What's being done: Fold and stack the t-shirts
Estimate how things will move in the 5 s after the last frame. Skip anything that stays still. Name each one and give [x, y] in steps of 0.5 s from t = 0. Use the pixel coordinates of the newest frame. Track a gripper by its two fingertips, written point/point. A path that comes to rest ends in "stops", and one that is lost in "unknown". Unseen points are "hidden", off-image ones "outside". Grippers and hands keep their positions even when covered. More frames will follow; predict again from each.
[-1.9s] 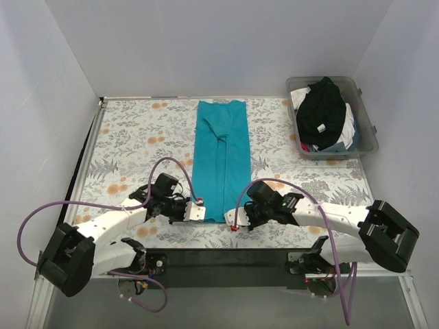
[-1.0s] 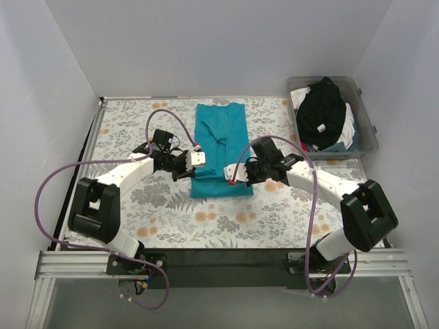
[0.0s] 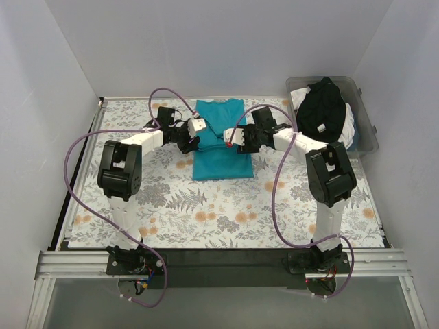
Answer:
teal t-shirt: [222, 141] [222, 141] [221, 147] [218, 164] [217, 174] [217, 178] [217, 178] [217, 178] [217, 178] [217, 175] [217, 173]
robot's left gripper: [195, 138]/[198, 148] [190, 140]/[196, 149] [202, 164]/[206, 170] [198, 192]/[201, 198] [195, 190]/[198, 197] [192, 174]/[196, 184] [191, 179]/[195, 189] [191, 184]/[193, 188] [192, 186]/[192, 187] [192, 177]/[193, 178] [191, 173]/[193, 175]
robot's right gripper: [246, 148]/[245, 135] [244, 141]/[245, 134] [240, 164]/[241, 160] [240, 190]/[240, 187] [240, 190]/[241, 182] [240, 185]/[244, 172] [241, 188]/[244, 178] [242, 186]/[242, 184] [242, 186]/[242, 186] [242, 180]/[242, 180] [243, 177]/[243, 175]

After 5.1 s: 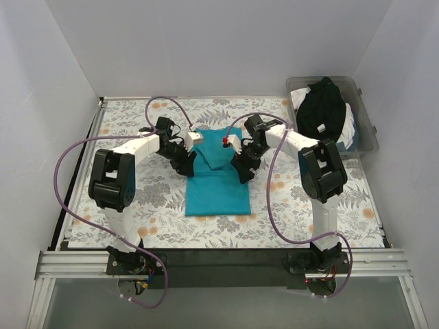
teal t-shirt: [217, 173] [217, 173] [217, 173] [217, 173] [216, 173] [215, 176] [213, 186] [212, 189] [214, 199] [213, 212] [213, 212]
robot's left gripper: [190, 169]/[194, 176] [183, 178]/[188, 193] [186, 204]/[188, 219] [187, 207]/[188, 221] [188, 212]/[189, 214] [191, 206]/[191, 208] [186, 188]/[186, 190] [184, 171]/[185, 172] [183, 193]/[184, 193] [190, 182]/[194, 194] [210, 183]/[213, 196]
robot's right gripper: [241, 183]/[246, 171] [243, 183]/[246, 170] [248, 222]/[247, 209] [246, 213]/[246, 212] [246, 211]/[246, 211] [246, 202]/[246, 202] [247, 187]/[247, 187] [241, 175]/[241, 175] [244, 191]/[244, 191] [232, 171]/[233, 168] [216, 180]/[217, 179]

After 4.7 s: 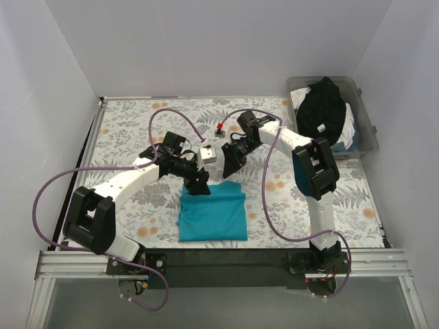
teal t-shirt: [213, 212] [213, 212] [213, 211] [212, 207] [213, 203] [213, 202] [213, 202] [213, 201] [214, 197] [214, 192] [213, 186]
robot's left gripper: [208, 180]/[210, 193] [211, 186]/[215, 199] [214, 193]/[214, 194] [213, 178]/[213, 179] [211, 176]/[212, 178] [210, 168]/[213, 175] [188, 166]/[194, 176] [185, 177]/[189, 185] [185, 174]/[186, 175] [186, 174]/[187, 175] [181, 152]/[193, 160]
robot's right gripper: [223, 177]/[224, 176] [211, 188]/[212, 187] [212, 195]/[212, 194] [213, 198]/[213, 198] [213, 188]/[217, 183] [229, 158]/[236, 151] [234, 176]/[240, 170] [235, 181]/[239, 176] [238, 171]/[238, 171] [239, 173]/[239, 173] [233, 154]/[242, 144]

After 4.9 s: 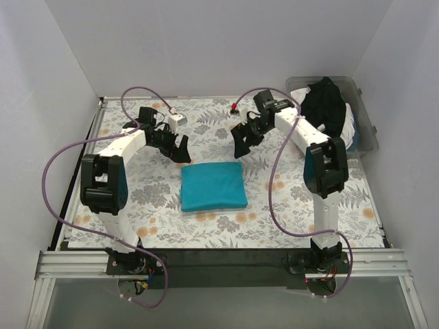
teal t-shirt: [213, 186] [213, 185] [212, 182] [210, 177] [210, 177] [208, 177] [209, 177] [209, 175] [209, 174] [209, 174] [195, 169]
robot's left gripper: [180, 152]/[192, 161] [196, 175]/[204, 172] [192, 159]/[200, 152] [203, 193]/[208, 183] [201, 199]/[209, 185] [189, 192]/[197, 180] [192, 158]/[198, 149] [183, 152]/[190, 141] [193, 121]/[216, 123] [199, 178]/[223, 180] [185, 176]/[209, 174]
robot's right gripper: [234, 157]/[244, 148] [218, 173]/[226, 173] [220, 154]/[228, 156] [213, 183]/[219, 186] [210, 193]/[218, 199] [221, 189]/[228, 194] [211, 151]/[217, 154] [224, 147]/[230, 153] [245, 125]/[257, 118] [266, 155]/[282, 150] [267, 155]/[283, 149]

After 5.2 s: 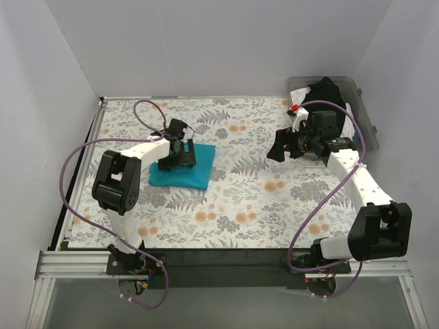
teal t-shirt: [183, 165] [141, 145] [131, 138] [127, 140] [128, 141] [129, 140] [127, 131] [125, 120] [124, 117] stops
robot's left gripper: [167, 170]/[190, 166] [127, 154]/[148, 146] [113, 142]/[134, 138] [113, 150]/[135, 144] [119, 175]/[142, 168] [120, 168]/[141, 160] [118, 154]/[139, 146] [117, 142]/[137, 136] [120, 141]/[140, 135] [119, 113]/[140, 109] [132, 155]/[153, 153]
robot's right gripper: [268, 155]/[284, 149] [268, 156]/[284, 150] [267, 157]/[283, 152] [267, 156]/[283, 151] [267, 153]/[282, 148] [268, 153]/[283, 148] [268, 153]/[283, 149] [267, 155]/[282, 151] [268, 151]/[283, 146] [280, 148]/[299, 141] [284, 174]/[303, 167]

